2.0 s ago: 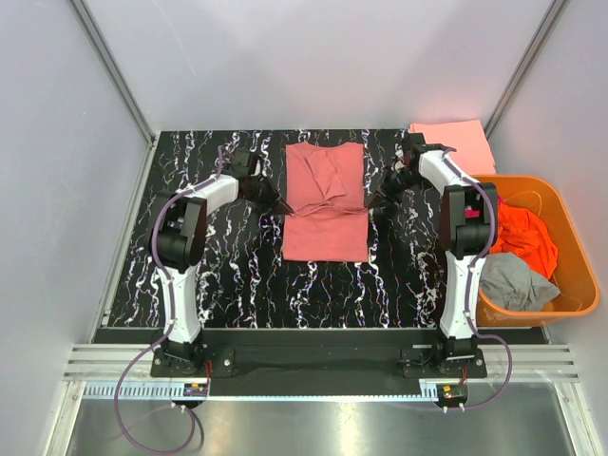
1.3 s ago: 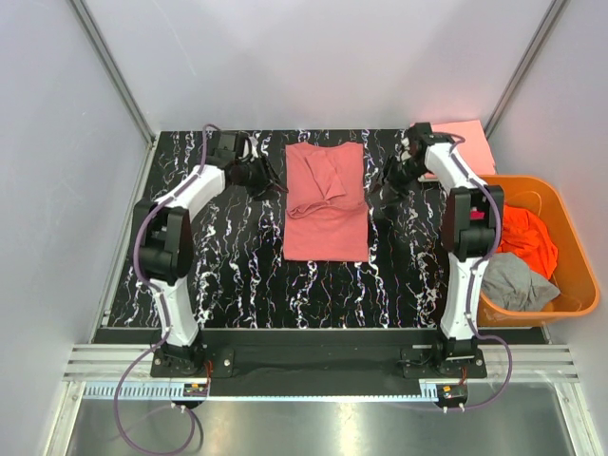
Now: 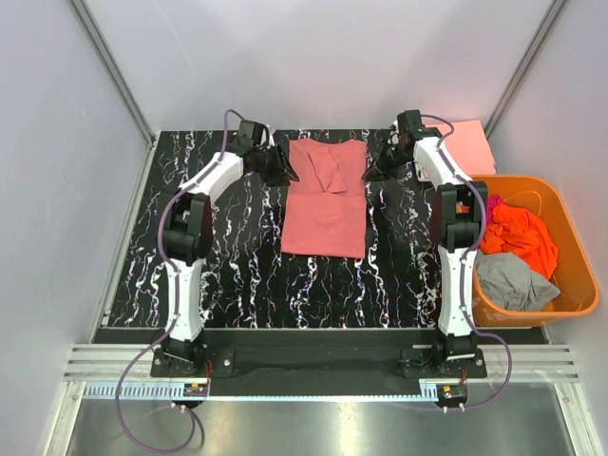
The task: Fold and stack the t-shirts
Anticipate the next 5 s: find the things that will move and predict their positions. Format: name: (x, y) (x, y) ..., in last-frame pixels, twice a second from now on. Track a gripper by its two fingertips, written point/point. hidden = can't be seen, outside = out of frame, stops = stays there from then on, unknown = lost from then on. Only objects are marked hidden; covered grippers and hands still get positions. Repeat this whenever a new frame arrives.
robot's left gripper: (291, 183)/(299, 179) (295, 210)/(302, 206) (296, 231)/(302, 228) (285, 255)/(291, 252) (285, 240)/(292, 236) (305, 210)/(309, 206) (289, 202)/(294, 196) (277, 233)/(284, 224) (279, 265)/(286, 251) (281, 254)/(284, 243) (282, 252)/(285, 242)
robot's right gripper: (362, 179)/(365, 181) (360, 201)/(362, 203) (350, 200)/(356, 204) (341, 255)/(343, 257) (355, 234)/(358, 237) (357, 193)/(361, 198) (373, 191)/(379, 200) (373, 212)/(385, 228) (358, 258)/(368, 272) (362, 257)/(367, 269) (363, 252)/(367, 262)

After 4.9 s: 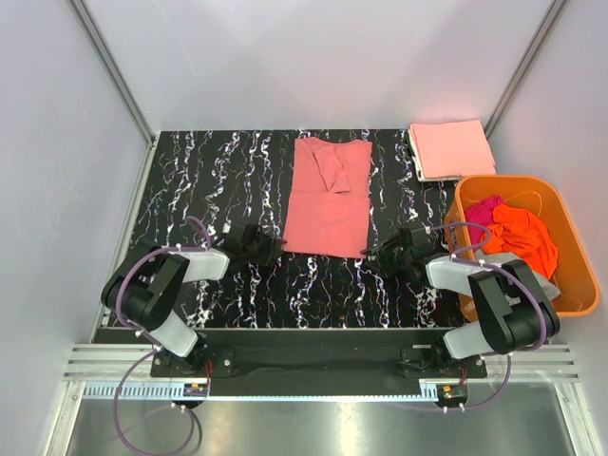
coral red t-shirt: (329, 198) (329, 198) (327, 211) (328, 238) (331, 253) (332, 248) (332, 240) (332, 234) (332, 225) (331, 219) (328, 217)
robot's left gripper: (282, 252)/(285, 242) (284, 250)/(285, 245) (285, 257)/(285, 257) (289, 285)/(289, 285) (281, 307)/(281, 307) (283, 251)/(283, 251) (287, 217)/(287, 217) (293, 193)/(293, 193) (296, 185)/(296, 185) stops
robot's right gripper: (363, 252)/(367, 263) (363, 250)/(366, 257) (368, 261)/(368, 261) (373, 282)/(373, 282) (380, 316)/(380, 316) (374, 273)/(374, 273) (381, 235)/(381, 235) (380, 212)/(380, 212) (379, 204)/(379, 204) (376, 198)/(376, 198) (373, 194)/(374, 196)

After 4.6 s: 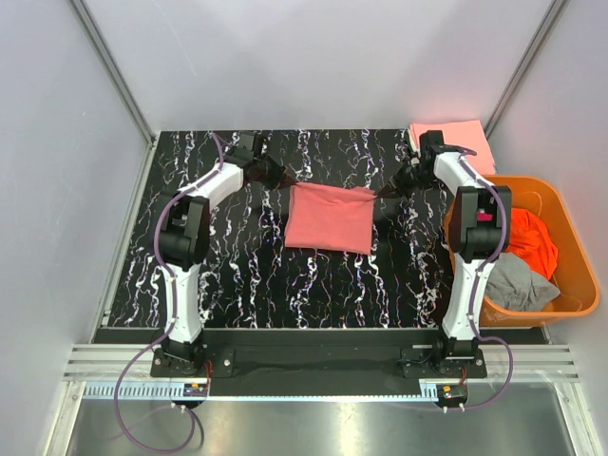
coral red t-shirt: (331, 219) (327, 217) (324, 216) (324, 216) (317, 224) (289, 244) (282, 247) stops
robot's left gripper: (296, 181)/(296, 181) (288, 183)/(289, 182) (266, 183)/(279, 173) (272, 230)/(281, 226) (270, 231)/(279, 227) (272, 233)/(286, 227) (299, 236)/(316, 235) (300, 239)/(315, 240) (305, 242)/(305, 242) (300, 233)/(300, 233) (299, 234)/(299, 234)
robot's right gripper: (375, 196)/(375, 196) (371, 191)/(376, 197) (368, 168)/(380, 181) (365, 178)/(367, 180) (361, 212)/(363, 214) (327, 276)/(330, 278) (347, 266)/(355, 273) (344, 252)/(351, 258) (340, 249)/(341, 249) (316, 247)/(316, 247) (309, 247)/(309, 247)

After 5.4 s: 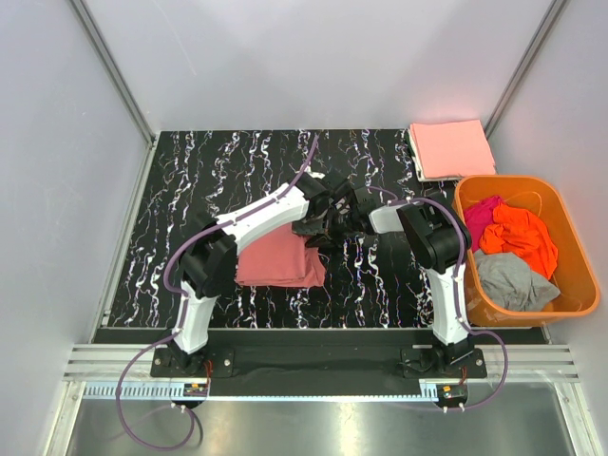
coral red t-shirt: (280, 248) (285, 247) (288, 247) (289, 247) (287, 247) (287, 247) (291, 247) stops
robot's left gripper: (302, 235)/(302, 235) (311, 232)/(311, 232) (317, 236)/(317, 236) (320, 238)/(320, 238) (316, 242)/(317, 242) (314, 243)/(318, 243) (293, 213)/(304, 210) (274, 246)/(281, 245) (268, 255)/(273, 254) (259, 278)/(264, 277) (270, 239)/(275, 237)
robot's right gripper: (308, 247)/(308, 247) (310, 247)/(310, 247) (310, 247)/(310, 247) (310, 247)/(310, 247) (310, 247)/(310, 247) (311, 247)/(311, 247) (322, 245)/(323, 246) (346, 242)/(348, 243) (312, 260)/(314, 260) (331, 290)/(331, 291) (315, 248)/(315, 249)

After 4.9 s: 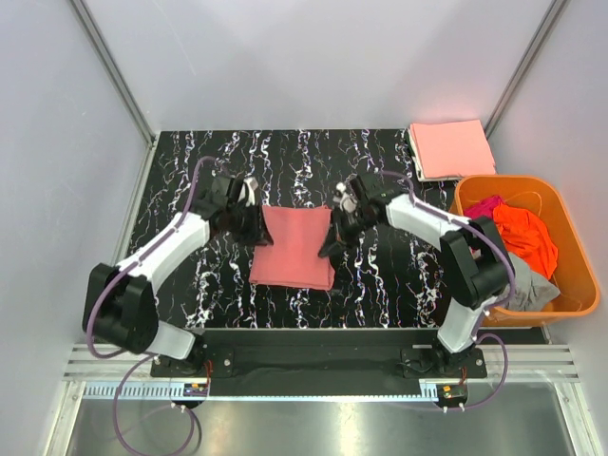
coral red t-shirt: (294, 247) (294, 247) (294, 247) (294, 247) (294, 247) (298, 250) (318, 258) (323, 260) (317, 255) stops
robot's left gripper: (267, 244)/(273, 243) (271, 240)/(276, 238) (272, 238)/(278, 236) (247, 237)/(264, 229) (245, 273)/(260, 264) (270, 286)/(270, 286) (317, 299)/(329, 294) (285, 278)/(300, 276) (278, 263)/(295, 257) (298, 293)/(316, 277) (325, 305)/(336, 288)
robot's right gripper: (320, 256)/(320, 257) (334, 246)/(335, 246) (333, 222)/(335, 223) (326, 214)/(334, 220) (335, 222)/(350, 230) (347, 259)/(365, 271) (355, 275)/(374, 291) (360, 264)/(373, 274) (356, 245)/(364, 250) (363, 233)/(391, 243) (369, 242)/(398, 248)

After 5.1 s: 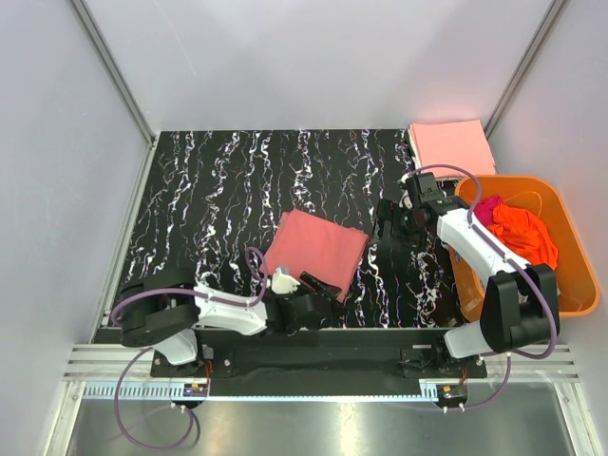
coral red t-shirt: (315, 254) (314, 251) (315, 248) (319, 247) (319, 247) (316, 251) (336, 247) (383, 215) (405, 183) (424, 160) (425, 162)
robot's left gripper: (329, 304)/(338, 289) (332, 296)/(334, 293) (338, 281)/(339, 280) (340, 275)/(340, 275) (339, 275)/(339, 274) (338, 285)/(341, 278) (310, 301)/(323, 289) (272, 278)/(291, 277) (257, 270)/(276, 270) stops
robot's right gripper: (370, 242)/(398, 248) (362, 243)/(387, 250) (354, 246)/(374, 256) (350, 243)/(366, 257) (351, 240)/(363, 252) (355, 242)/(357, 244) (370, 224)/(370, 224) (405, 181)/(405, 181) (419, 147)/(419, 147) (425, 126)/(425, 126) (432, 126)/(432, 126)

